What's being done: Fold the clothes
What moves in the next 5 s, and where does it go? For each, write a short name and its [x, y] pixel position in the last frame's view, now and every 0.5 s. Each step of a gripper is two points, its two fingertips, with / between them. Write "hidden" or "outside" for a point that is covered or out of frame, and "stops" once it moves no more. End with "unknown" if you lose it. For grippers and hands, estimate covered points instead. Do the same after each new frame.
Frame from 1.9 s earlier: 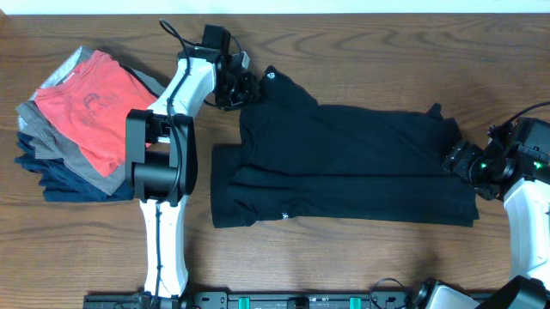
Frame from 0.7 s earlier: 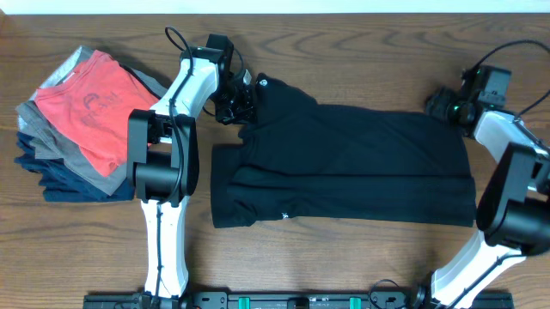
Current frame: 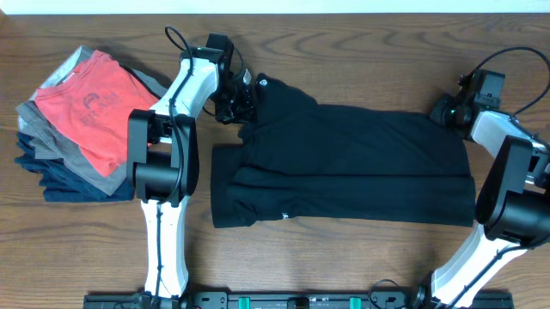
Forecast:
black shirt: [340, 163] [338, 173] [337, 182] [337, 190] stops
robot's left gripper: [255, 120]/[256, 120] [245, 106]/[246, 106] [233, 140]/[234, 140] [229, 174]/[230, 174] [235, 194]/[236, 194] [220, 201]/[236, 200] [248, 147]/[275, 146] [267, 159]/[295, 158] [279, 162]/[281, 162] [284, 172]/[285, 172] [316, 199]/[317, 199]
robot's right gripper: [437, 112]/[437, 112] [476, 108]/[476, 108] [482, 164]/[482, 164] [493, 174]/[493, 174] [502, 189]/[502, 189] [496, 186]/[508, 195] [478, 180]/[493, 191] stops

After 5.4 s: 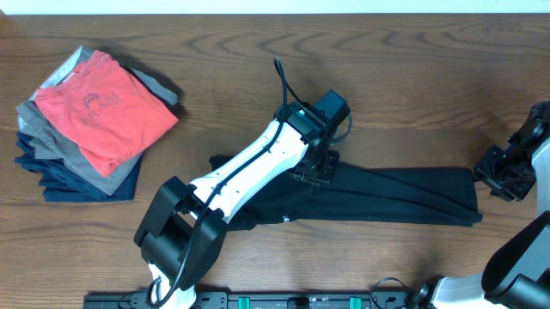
robot's left gripper: [318, 178]/[321, 179] [303, 180]/[310, 183] [291, 178]/[292, 178] [330, 197]/[331, 197] [294, 171]/[297, 171] [258, 186]/[261, 186] [253, 189]/[256, 189] [234, 172]/[256, 170] [253, 191]/[264, 191] [240, 198]/[251, 197] [221, 201]/[246, 197]
robot's right gripper: [476, 180]/[492, 191] [476, 180]/[492, 191] [476, 180]/[491, 191] [475, 179]/[491, 191] [476, 179]/[491, 191] [475, 180]/[491, 192] [474, 182]/[490, 194] [474, 182]/[490, 194] [474, 182]/[490, 194] [467, 184]/[494, 202] [450, 203]/[477, 217]

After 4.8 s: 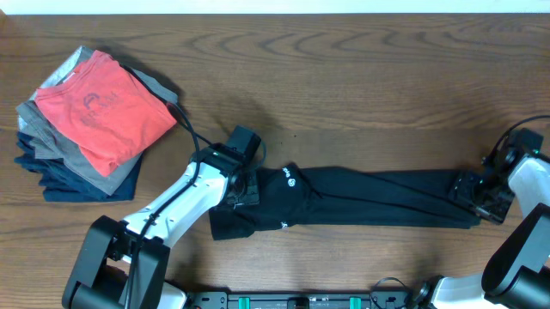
black shirt: [335, 200] [329, 201] [329, 200] [359, 194] [336, 197] [331, 198] stops
robot's left gripper: [230, 200]/[252, 197] [213, 193]/[241, 186] [212, 194]/[241, 188] [212, 194]/[241, 188] [212, 195]/[241, 188] [212, 195]/[241, 188] [212, 195]/[241, 188] [210, 196]/[246, 188] [218, 201]/[253, 192] stops
robot's right gripper: [452, 200]/[480, 215] [448, 200]/[469, 211] [458, 200]/[458, 200] [484, 171]/[484, 171] [420, 170]/[420, 170] [380, 181]/[384, 181] [360, 188]/[372, 186] [358, 188]/[370, 186] [379, 161]/[403, 162] [364, 200]/[378, 200] [379, 214]/[379, 214]

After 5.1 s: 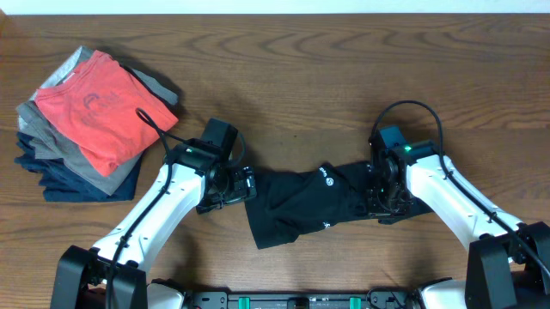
black shirt: [331, 199] [332, 199] [332, 200] [324, 197] [295, 187] [296, 184] [307, 184] [317, 189] [320, 191] [313, 188] [311, 187]
robot's left gripper: [218, 202]/[253, 193] [221, 207]/[259, 197] [244, 213]/[280, 204] [268, 214]/[271, 213] [234, 194]/[235, 194] [225, 151]/[226, 151] [308, 176]/[309, 177] [325, 186]/[326, 187] [325, 184]/[326, 184] [308, 167]/[309, 167] [303, 172]/[304, 172]
robot's right gripper: [379, 215]/[381, 215] [354, 188]/[380, 188] [351, 186]/[378, 187] [351, 186]/[378, 187] [374, 157]/[406, 162] [404, 165]/[436, 175] [404, 167]/[437, 176] [404, 168]/[437, 178] [400, 175]/[417, 180] [363, 198]/[373, 199] [355, 198]/[365, 199]

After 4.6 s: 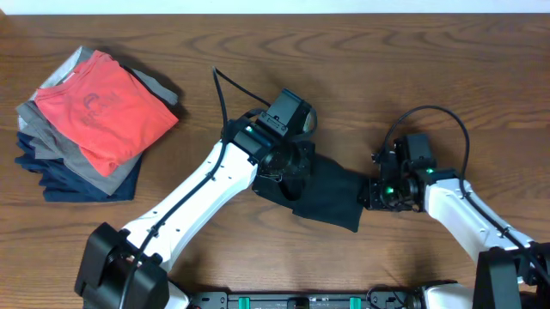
robot's left gripper: [307, 168]/[308, 168] [305, 170]/[306, 170] [326, 181]/[327, 181] [337, 185]/[350, 189] [259, 138]/[274, 138] [246, 143]/[261, 141] [246, 145]/[260, 143] [245, 145]/[260, 143] [243, 148]/[260, 146] [240, 149]/[264, 146] [241, 150]/[264, 147]
robot's right gripper: [358, 198]/[368, 199] [354, 198]/[365, 199] [354, 198]/[365, 200] [354, 200]/[372, 203] [361, 153]/[384, 155] [318, 182]/[334, 180] [335, 177]/[335, 177] [373, 193]/[374, 193] [381, 195]/[391, 197] [347, 185]/[366, 188] [326, 212]/[343, 212]

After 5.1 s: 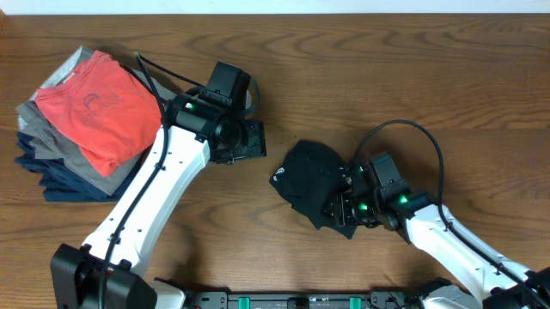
black shirt: [321, 186] [321, 186] [322, 186] [328, 188] [342, 196] [357, 199] [372, 194] [380, 190] [378, 190] [380, 190] [383, 177]
robot's left gripper: [241, 150]/[264, 147] [241, 150]/[264, 147] [240, 151]/[264, 148] [241, 151]/[264, 148] [277, 150]/[301, 151] [307, 184]/[329, 189] [308, 201]/[330, 205] [315, 211]/[333, 216] [292, 143]/[319, 146] [320, 151]/[344, 155] [324, 204]/[343, 209]
robot's right gripper: [322, 211]/[338, 211] [316, 208]/[325, 208] [328, 204]/[328, 204] [369, 215]/[369, 215] [384, 217]/[384, 217] [388, 215]/[388, 215] [402, 206]/[402, 206] [415, 172]/[426, 177] [397, 159]/[413, 164] [380, 215]/[392, 220] [405, 182]/[420, 191]

